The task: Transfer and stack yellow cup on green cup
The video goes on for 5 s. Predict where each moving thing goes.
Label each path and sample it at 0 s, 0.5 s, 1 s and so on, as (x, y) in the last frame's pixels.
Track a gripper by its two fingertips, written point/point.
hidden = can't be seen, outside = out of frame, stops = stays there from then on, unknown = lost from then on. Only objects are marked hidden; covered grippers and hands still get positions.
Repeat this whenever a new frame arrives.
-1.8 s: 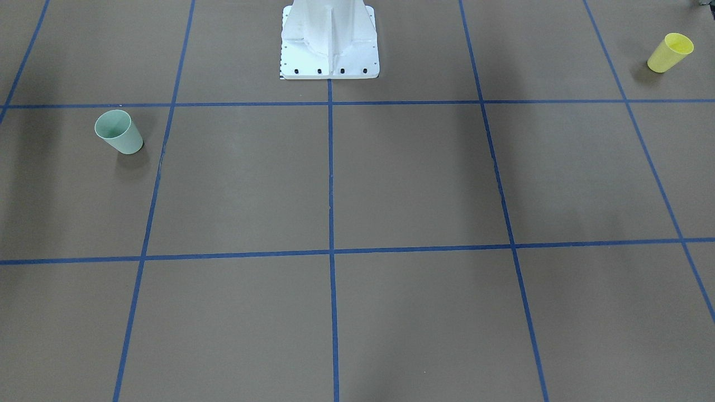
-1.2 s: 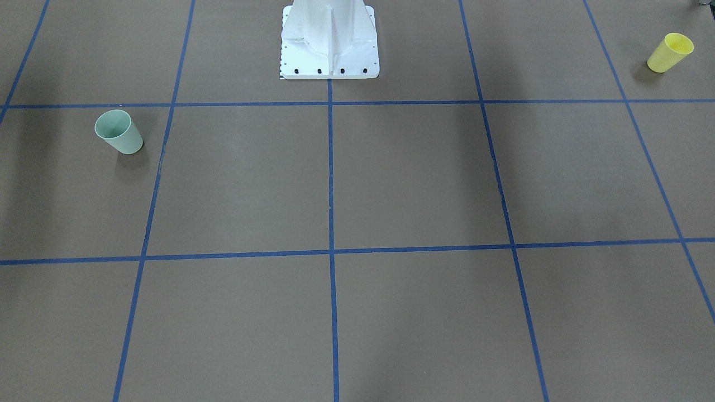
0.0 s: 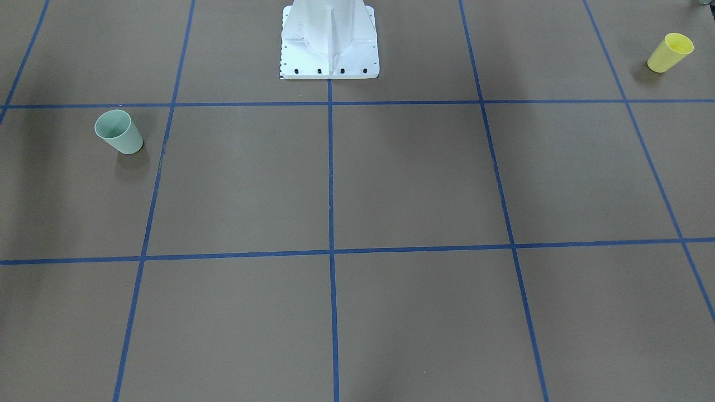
robot's left gripper: outside outside (678, 25)/(661, 64) (654, 29)/(652, 65) (641, 34)/(648, 65) (636, 36)/(647, 64) (638, 41)/(651, 68) (643, 41)/(657, 68) (651, 44)/(665, 70) (658, 44)/(672, 70) (664, 44)/(678, 69)

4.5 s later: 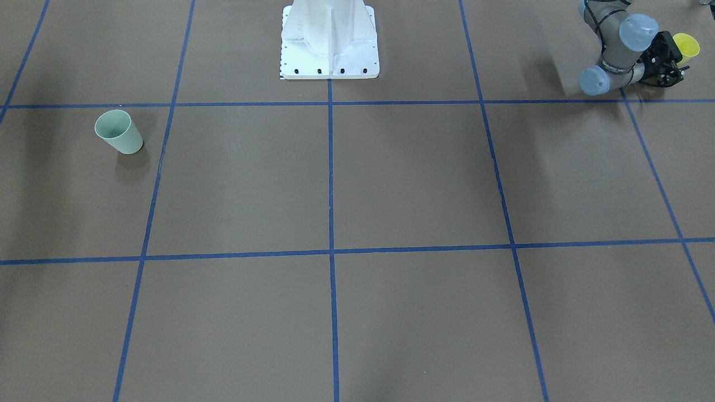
yellow cup: (677, 53) hidden hidden hidden hidden hidden hidden hidden (602, 290) (503, 236) (413, 185)
robot's left gripper: (659, 44)/(673, 70) (665, 44)/(679, 69) (677, 40)/(687, 60) (707, 28)/(714, 50) outside outside outside outside/(689, 310) (606, 303)/(567, 306) (503, 262)/(470, 244) (411, 205)/(388, 178)
robot's right gripper: outside outside outside outside outside outside outside outside outside (61, 199)/(14, 209) (160, 191)/(115, 205)

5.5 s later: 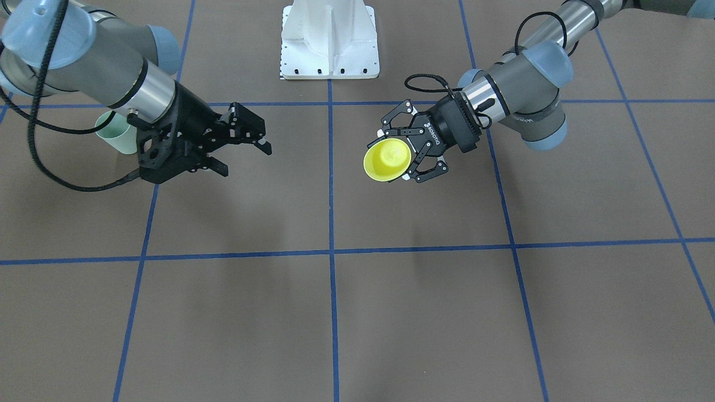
yellow cup: (390, 159) (379, 140) (368, 127) (357, 119) (352, 116) (347, 114) stops
robot's left gripper: (385, 178)/(368, 149) (372, 160)/(358, 130) (359, 148)/(346, 119) (345, 139)/(333, 109) (335, 133)/(323, 103) stops
robot's right gripper: (268, 152)/(228, 172) (325, 121)/(287, 142) (340, 119)/(302, 135) (342, 125)/(305, 134) (341, 120)/(307, 129) (339, 113)/(309, 120) (341, 112)/(310, 119) (338, 113)/(313, 118) (337, 114)/(317, 118) (332, 117)/(318, 119) (326, 118)/(324, 118)

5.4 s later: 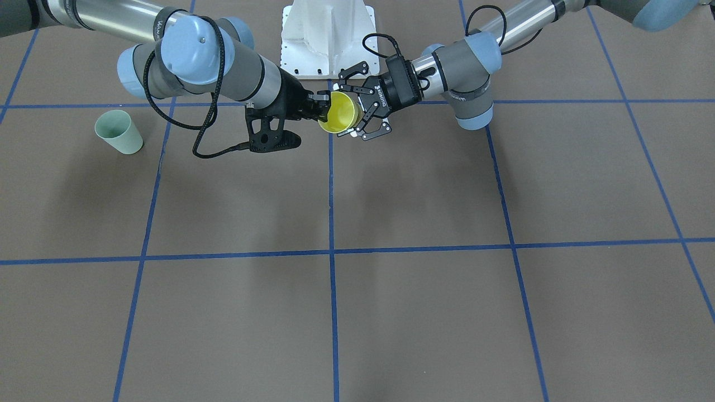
yellow cup: (341, 112) (335, 115) (285, 132) (231, 151) (177, 170) (142, 153) (109, 131) (92, 119) (100, 120) (107, 122) (109, 123)
robot's left gripper: (334, 133)/(321, 101) (337, 136)/(322, 95) (340, 135)/(324, 95) (385, 153)/(361, 116) (450, 161)/(413, 134) (532, 182)/(486, 163) (568, 190)/(520, 173) (578, 192)/(529, 176) (582, 194)/(533, 179) stops
robot's right gripper: (326, 118)/(324, 118) (322, 120)/(320, 120) (290, 141)/(289, 141) (245, 179)/(243, 180) (159, 181)/(157, 182) (99, 135)/(96, 136) (66, 121)/(64, 121) (76, 122)/(74, 122) (83, 121)/(80, 121) (87, 121)/(85, 122) (91, 120)/(89, 120)

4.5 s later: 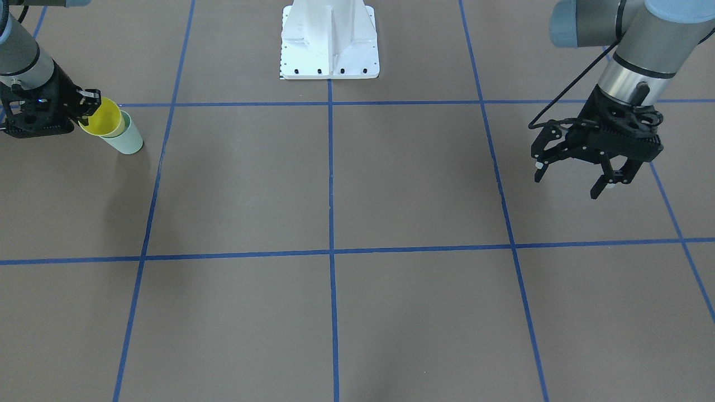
robot's left gripper: (583, 195)/(534, 180) (583, 195)/(534, 180) (583, 195)/(533, 180) (583, 195)/(534, 180) (584, 195)/(534, 180) (601, 197)/(550, 183) (688, 196)/(630, 185) outside outside outside outside
robot's right gripper: (87, 121)/(85, 122) (91, 120)/(89, 120) (90, 121)/(88, 121) (92, 123)/(90, 123) (104, 122)/(80, 125) (109, 117)/(61, 123) (36, 131)/outside outside outside outside outside

